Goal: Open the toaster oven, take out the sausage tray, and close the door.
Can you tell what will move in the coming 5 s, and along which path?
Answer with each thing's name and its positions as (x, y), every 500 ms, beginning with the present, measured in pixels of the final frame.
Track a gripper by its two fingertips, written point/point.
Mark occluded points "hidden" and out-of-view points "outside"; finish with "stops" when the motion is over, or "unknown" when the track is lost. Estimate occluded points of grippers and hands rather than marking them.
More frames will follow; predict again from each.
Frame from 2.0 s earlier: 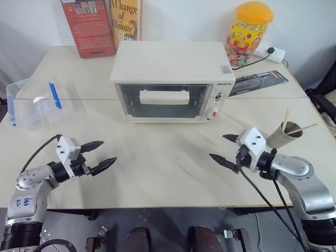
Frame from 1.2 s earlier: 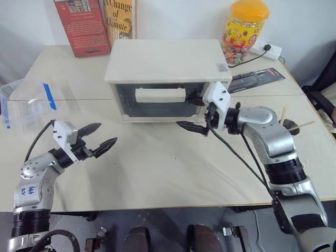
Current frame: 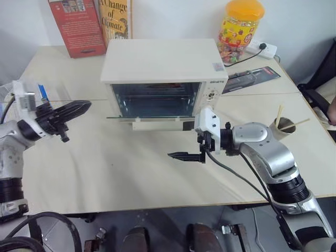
white toaster oven: (164, 79) (167, 79) (170, 80) (170, 80) (164, 79) (158, 79) (158, 78) (155, 78) (156, 77) (157, 77) (160, 77)
glass oven door with white handle: (153, 119) (156, 127) (158, 135) (158, 140) (155, 140) (152, 140) (150, 138) (144, 137) stops
metal baking tray: (157, 86) (159, 86) (162, 86) (162, 86) (157, 85) (152, 85) (152, 84) (149, 88) (148, 97) (146, 108) (144, 115)
red sausage: (168, 81) (171, 81) (173, 80) (174, 80) hidden hidden (165, 78) (162, 84) (160, 93) (160, 102) (158, 107)
left gripper: (89, 101)/(91, 103) (108, 116)/(109, 117) (126, 130)/(127, 132) (134, 137)/(137, 139) (121, 115)/(132, 122) (108, 93)/(127, 106) (112, 82)/(131, 94) (111, 79)/(130, 89) (112, 80)/(130, 91) (104, 86)/(122, 97) (89, 106)/(102, 112)
right gripper: (171, 125)/(167, 154) (184, 119)/(177, 146) (196, 113)/(187, 139) (190, 107)/(179, 130) (174, 100)/(168, 114) (159, 93)/(158, 97) (159, 91)/(158, 94) (157, 98)/(156, 101) (154, 111)/(154, 114) (155, 123)/(156, 125) (157, 130)/(158, 132)

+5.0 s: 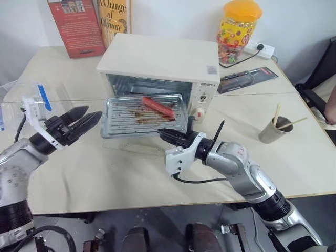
white toaster oven: (160, 77) (162, 77) (161, 77) (161, 77) (161, 77) (161, 77) (165, 77) stops
glass oven door with white handle: (146, 135) (148, 135) (148, 135) (148, 135) (148, 135) (148, 135) (151, 135) (151, 131) (156, 95) stops
metal baking tray: (144, 115) (142, 124) (141, 132) (142, 138) (146, 142) (122, 142) (74, 143) (40, 155) (54, 156) (99, 155) (135, 148)
red sausage: (158, 107) (155, 113) (153, 119) (154, 126) (158, 134) (139, 133) (92, 128) (55, 138) (70, 139) (119, 141) (169, 138)
left gripper: (89, 106)/(102, 112) (102, 122)/(110, 123) (117, 137)/(119, 135) (119, 142)/(121, 140) (124, 146)/(127, 144) (104, 151)/(106, 148) (60, 159)/(61, 155) (31, 175)/(30, 171) (45, 174)/(45, 170) (84, 167)/(85, 164) (114, 151)/(116, 149)
right gripper: (157, 130)/(158, 132) (157, 136)/(158, 139) (158, 143)/(160, 145) (161, 141)/(164, 153) (166, 126)/(168, 160) (197, 145)/(200, 173) (195, 155)/(195, 165) (178, 151)/(178, 152) (175, 118)/(175, 120) (186, 118)/(186, 120) (208, 140)/(210, 161)

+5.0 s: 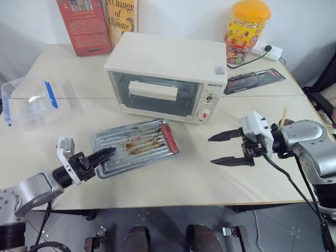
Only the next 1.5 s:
metal baking tray: (135, 148) (162, 152) (165, 157) (160, 158)
red sausage: (169, 138) (195, 152) (194, 159) (191, 159)
left gripper: (114, 151)/(116, 149) (140, 152)/(142, 149) (141, 151)/(146, 146) (111, 153)/(118, 146)
right gripper: (208, 140)/(210, 161) (224, 135)/(222, 161) (227, 133)/(224, 158) (226, 135)/(225, 160)

